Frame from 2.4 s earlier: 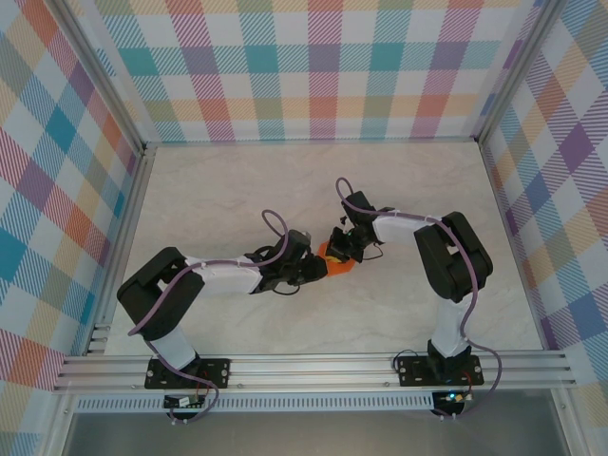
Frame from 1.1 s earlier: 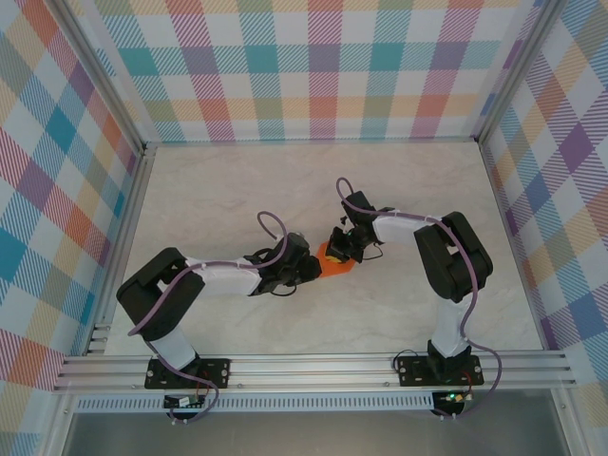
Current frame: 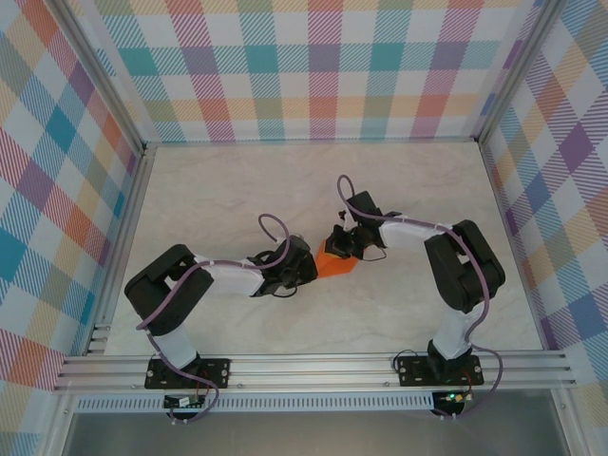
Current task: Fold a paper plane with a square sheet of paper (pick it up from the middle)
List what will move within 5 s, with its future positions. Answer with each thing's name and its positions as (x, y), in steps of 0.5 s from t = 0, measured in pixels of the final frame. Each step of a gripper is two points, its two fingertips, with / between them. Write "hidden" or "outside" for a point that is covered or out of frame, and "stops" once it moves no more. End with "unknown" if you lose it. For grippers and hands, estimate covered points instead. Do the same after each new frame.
robot's left gripper: (313, 271)/(313, 271) (313, 271)/(313, 271) (313, 271)/(313, 271) (314, 270)/(314, 270) (314, 271)/(314, 271) (314, 271)/(314, 270) (314, 271)/(314, 271) (309, 274)/(315, 272) (302, 264)/(315, 261) stops
robot's right gripper: (325, 253)/(326, 253) (324, 260)/(324, 260) (336, 255)/(336, 255) (357, 244)/(358, 245) (353, 238)/(354, 239) (329, 260)/(330, 261) (351, 242)/(351, 243) (366, 228)/(371, 231) (344, 245)/(355, 252) (334, 251)/(344, 258) (329, 250)/(335, 255)

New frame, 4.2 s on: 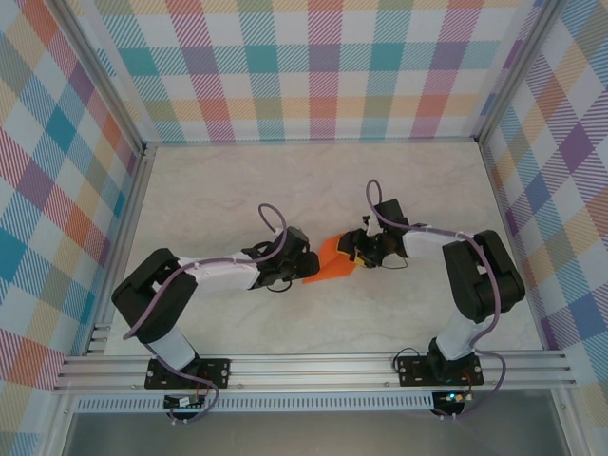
orange folded paper: (333, 259) (335, 254) (336, 248) (348, 227) (371, 215) hidden (313, 242) (316, 252) (313, 251) (310, 250) (308, 248)
robot's left gripper: (301, 266)/(314, 264) (300, 268)/(312, 265) (300, 267)/(312, 264) (265, 244)/(283, 237) (235, 240)/(256, 229) (192, 226)/(213, 208) (194, 233)/(215, 215) (206, 241)/(226, 223) (224, 252)/(245, 237) (233, 256)/(254, 242) (240, 261)/(261, 247)
robot's right gripper: (338, 250)/(350, 258) (332, 250)/(341, 257) (330, 251)/(332, 252) (346, 216)/(346, 216) (361, 206)/(361, 206) (330, 230)/(331, 229) (299, 257)/(309, 248) (285, 260)/(298, 253) (330, 257)/(348, 250) (326, 253)/(340, 248) (314, 270)/(323, 268)

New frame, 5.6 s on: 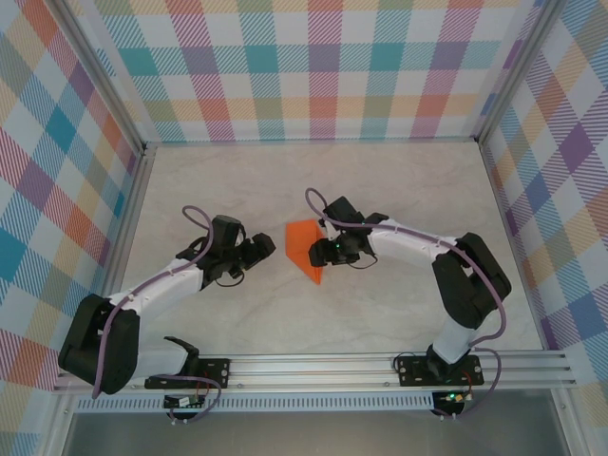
robot's left gripper: (251, 262)/(272, 248) (253, 264)/(274, 250) (256, 268)/(278, 255) (266, 269)/(285, 257) (291, 268)/(302, 261) (302, 260)/(306, 257) (308, 256)/(308, 256) (308, 261)/(308, 260) (302, 256)/(302, 256) (288, 263)/(288, 263) (297, 258)/(297, 258)
robot's right gripper: (314, 261)/(331, 259) (309, 262)/(326, 259) (315, 263)/(326, 261) (320, 264)/(326, 263) (321, 264)/(326, 263) (322, 264)/(326, 264) (327, 258)/(335, 258) (318, 263)/(325, 261) (317, 269)/(322, 268) (309, 269)/(321, 263) (308, 270)/(315, 264)

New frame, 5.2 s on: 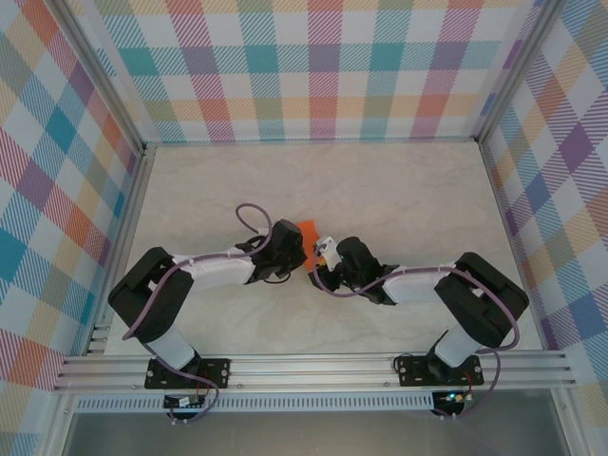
orange folded paper: (308, 246) (310, 246) (311, 247) (312, 246) (313, 243) (314, 241) (316, 239) (320, 238) (323, 239) stops
robot's left gripper: (301, 257)/(301, 256) (304, 256)/(304, 256) (303, 257)/(304, 257) (298, 253)/(305, 248) (279, 252)/(294, 242) (284, 252)/(302, 242) (293, 252)/(310, 244) (307, 243)/(319, 238) (314, 240)/(323, 237) stops
robot's right gripper: (309, 274)/(316, 268) (307, 276)/(313, 269) (308, 272)/(311, 270) (309, 273)/(309, 273) (306, 275)/(306, 275) (312, 260)/(312, 260) (321, 255)/(321, 255) (328, 255)/(328, 255) stops

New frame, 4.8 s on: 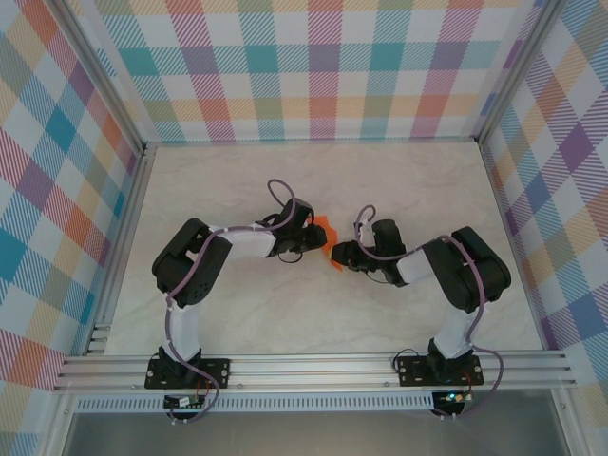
robot's right gripper: (329, 254)/(332, 256) (327, 255)/(333, 256) (334, 241)/(339, 242) (335, 244)/(338, 244) (336, 243)/(337, 243) (335, 243)/(337, 243) (334, 243)/(339, 244) (322, 248)/(332, 247) (320, 252)/(330, 251) (316, 250)/(330, 246) (325, 249)/(326, 248)

